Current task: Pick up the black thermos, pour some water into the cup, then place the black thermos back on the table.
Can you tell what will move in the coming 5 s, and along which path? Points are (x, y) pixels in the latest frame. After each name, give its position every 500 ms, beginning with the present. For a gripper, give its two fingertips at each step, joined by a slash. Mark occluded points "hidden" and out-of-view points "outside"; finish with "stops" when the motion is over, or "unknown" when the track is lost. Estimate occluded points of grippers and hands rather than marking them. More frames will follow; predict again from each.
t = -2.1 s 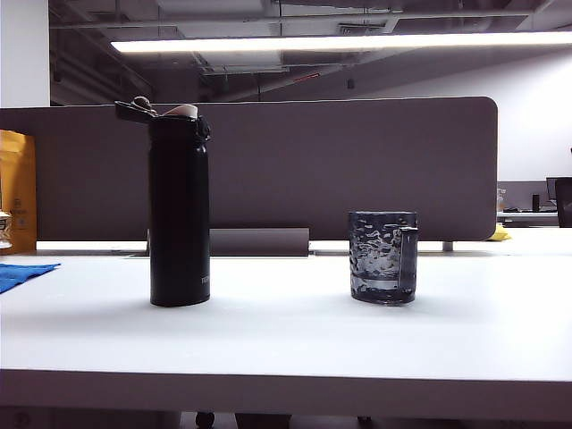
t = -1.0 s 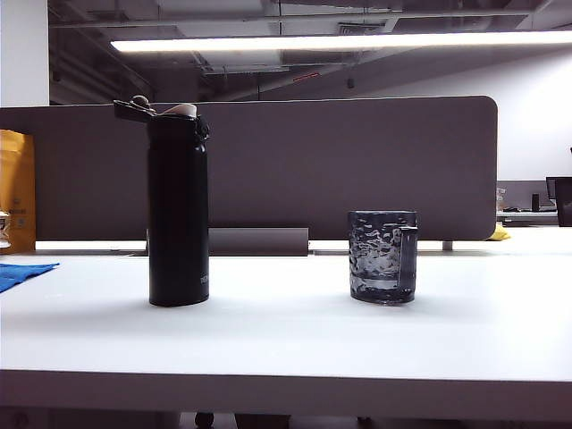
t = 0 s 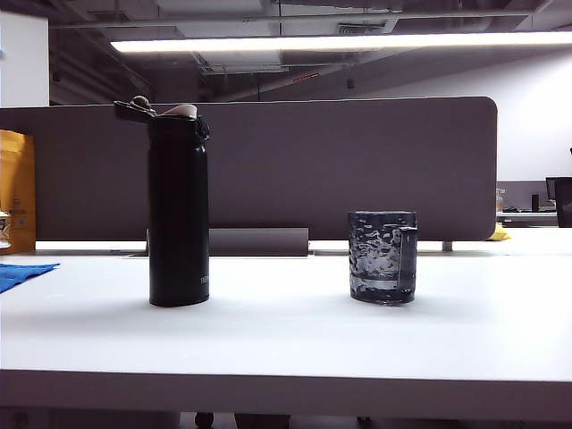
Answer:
black thermos: (179, 206) (179, 206) (179, 206) (179, 206) (180, 205) (183, 205) (205, 196) (256, 175) (299, 159) (310, 153) (316, 157)
robot's left gripper: (2, 51)/(64, 18) (62, 145)/(120, 130) (97, 189)/(150, 181) (132, 207)/(180, 201) (154, 206)/(198, 199) (173, 217)/(217, 211) (174, 214)/(208, 211) (257, 124)/(285, 135) (301, 153)/(310, 189) (315, 145)/(316, 184) (321, 123)/(311, 164)
robot's right gripper: outside outside outside/(394, 7) outside/(387, 29) outside/(387, 28) outside/(387, 28) outside/(389, 39) (430, 51)/(431, 51) (445, 77)/(447, 77) (434, 84)/(436, 84) (435, 125)/(437, 126)

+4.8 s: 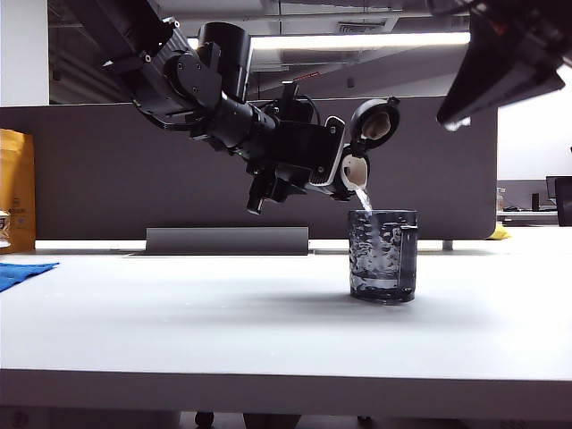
black thermos: (316, 161) (318, 149) (320, 137) (319, 130) (306, 147) (262, 95) (212, 94) (173, 199) (177, 205) stops
robot's left gripper: (320, 147)/(308, 188) (326, 121)/(312, 162) (326, 113)/(313, 154) (327, 100)/(314, 142) (313, 131)/(312, 173) (237, 117)/(265, 145) (194, 83)/(237, 85) (156, 203)/(200, 200) (153, 212)/(213, 207) (141, 170)/(143, 170) (88, 127)/(90, 126)
robot's right gripper: (437, 120)/(439, 121) (432, 119)/(434, 120) (431, 119)/(433, 120) (431, 118)/(433, 118) (429, 115)/(431, 116) (427, 53)/(429, 54) (430, 19)/(432, 20) (306, 105)/(308, 107) (301, 113)/(303, 114) (413, 12)/(415, 13) outside

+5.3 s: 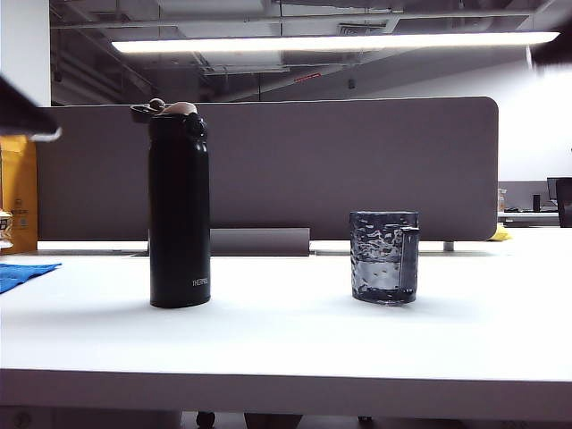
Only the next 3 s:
robot's left gripper: (47, 131)/(49, 130) (24, 221)/(26, 221) (12, 235)/(19, 233) (11, 229)/(17, 227) outside outside outside
robot's right gripper: (544, 66)/(545, 68) (543, 179)/(545, 180) (547, 236)/(549, 236) (553, 238)/(555, 239) (553, 233)/(555, 234) outside outside

